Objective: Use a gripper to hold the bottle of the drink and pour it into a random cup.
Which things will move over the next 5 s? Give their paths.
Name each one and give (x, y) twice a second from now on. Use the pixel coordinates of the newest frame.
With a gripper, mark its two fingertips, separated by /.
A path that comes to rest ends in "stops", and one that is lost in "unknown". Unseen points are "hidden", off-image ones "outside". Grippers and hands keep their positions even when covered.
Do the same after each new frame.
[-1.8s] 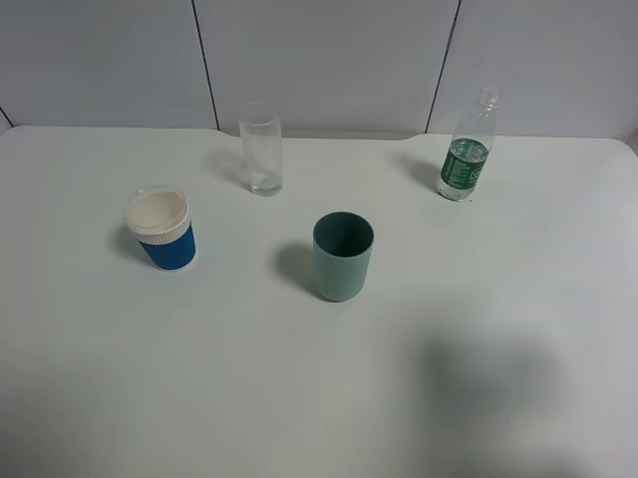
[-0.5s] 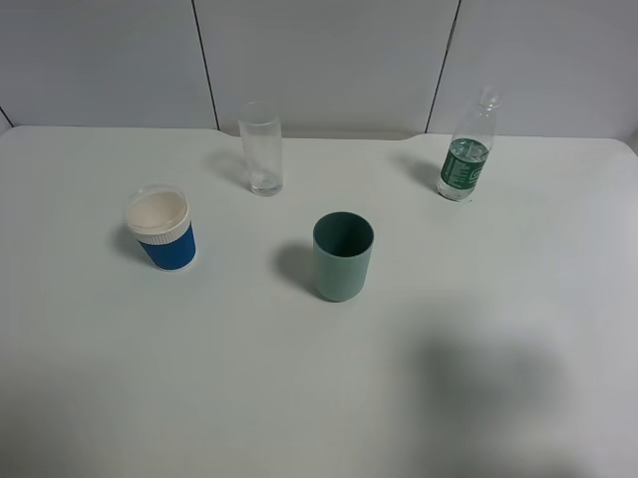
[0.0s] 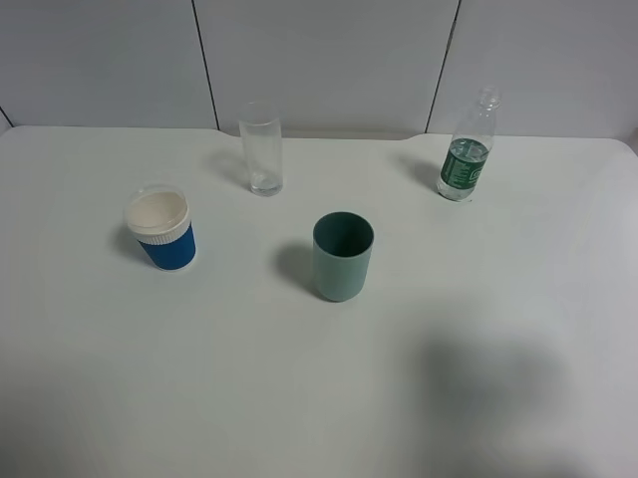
black robot gripper: outside outside outside outside (591, 20)/(636, 5) (565, 49)/(621, 36) (525, 100)/(591, 88) (506, 138)/(572, 125) (493, 163)/(559, 149) (481, 189)/(546, 173) (470, 210)/(535, 198)

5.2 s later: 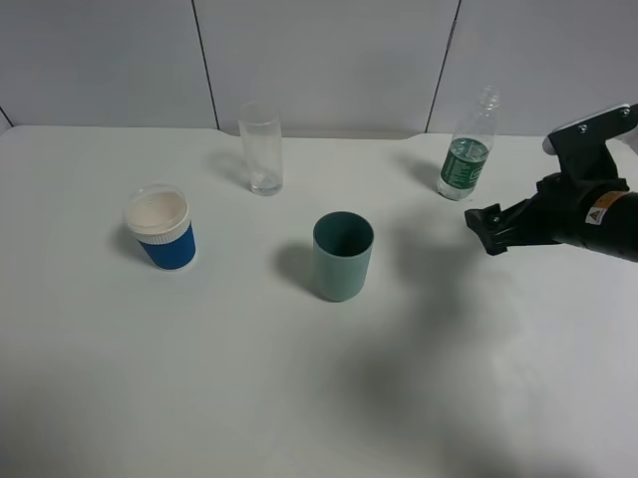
black robot gripper: (467, 216)/(531, 206) (489, 207)/(555, 209) (485, 216)/(550, 221) (477, 217)/(541, 224) (470, 197)/(533, 204) (462, 177)/(523, 179) (446, 187)/(506, 191) (433, 187)/(494, 187) (427, 171)/(487, 170) (430, 167)/(485, 165) (446, 165)/(486, 166)

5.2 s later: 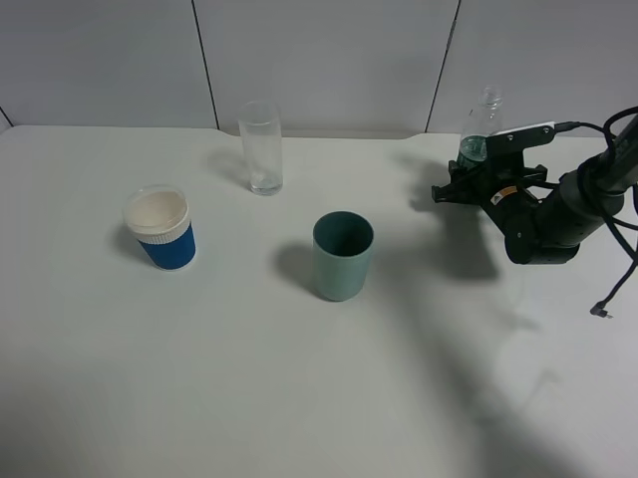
clear plastic bottle with green label: (476, 148) (466, 145) (444, 134) (420, 128) (398, 130) (383, 130) (379, 129) (373, 116) (391, 130) (401, 135) (410, 140)
black robot gripper: (452, 164)/(486, 166) (442, 163)/(478, 163) (420, 156)/(458, 152) (399, 155)/(436, 146) (380, 160)/(417, 148) (367, 163)/(404, 147) (365, 163)/(401, 145) (362, 156)/(396, 131) (381, 172)/(415, 139) (395, 179)/(427, 141) (408, 184)/(437, 145)

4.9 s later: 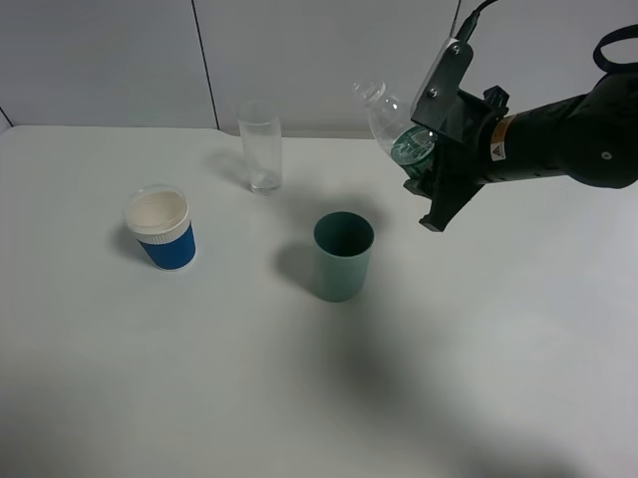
clear plastic bottle with green label: (408, 140) (415, 140) (416, 148) (412, 157) (416, 159) (414, 159) (408, 162) (409, 164) (416, 175) (423, 194) (425, 193)
black robot gripper: (406, 184)/(436, 145) (416, 183)/(443, 144) (422, 189)/(444, 147) (423, 194)/(440, 150) (432, 194)/(443, 148) (431, 192)/(441, 145) (428, 194)/(434, 145) (430, 194)/(433, 145) (438, 203)/(438, 153) (447, 218)/(443, 169) (450, 214)/(442, 167)

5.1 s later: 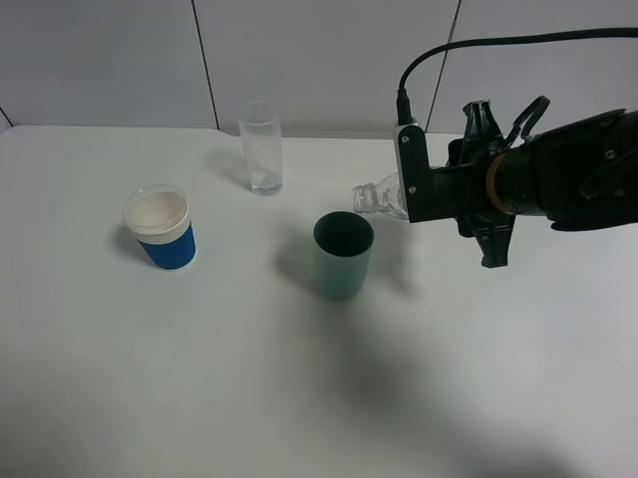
clear plastic bottle with green label: (426, 192) (426, 187) (425, 183) (427, 182) (428, 181) (429, 180) (430, 178) (430, 178) stops
black robot gripper: (451, 212)/(442, 165) (453, 204)/(441, 159) (454, 198)/(439, 154) (455, 196)/(440, 152) (456, 195)/(441, 151) (457, 194)/(442, 150) (459, 192)/(442, 148) (459, 192)/(442, 148) (458, 190)/(441, 147) stops

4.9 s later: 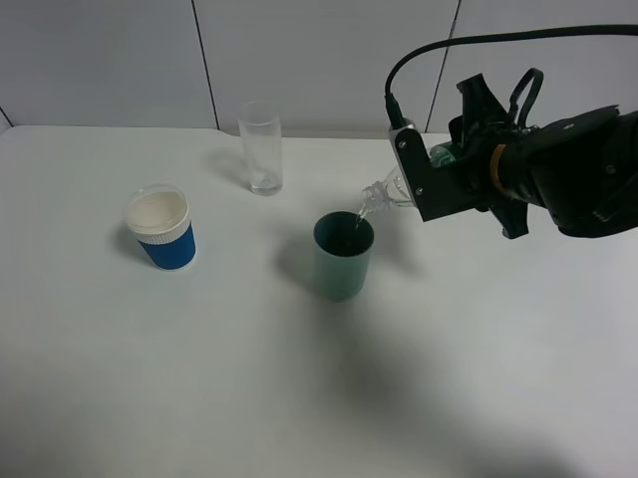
clear plastic bottle with green label: (428, 174) (424, 173) (424, 172) (425, 170) (426, 169) (426, 169) (426, 169) (426, 169) (420, 162) (411, 153) (411, 155)
black robot gripper: (458, 186)/(439, 143) (455, 185)/(434, 142) (456, 183)/(434, 140) (457, 180)/(435, 138) (458, 179)/(436, 137) (458, 179)/(436, 137) (458, 179)/(436, 137) (458, 179)/(436, 137) (453, 172)/(431, 130) (445, 162)/(422, 122) (445, 161)/(420, 123)

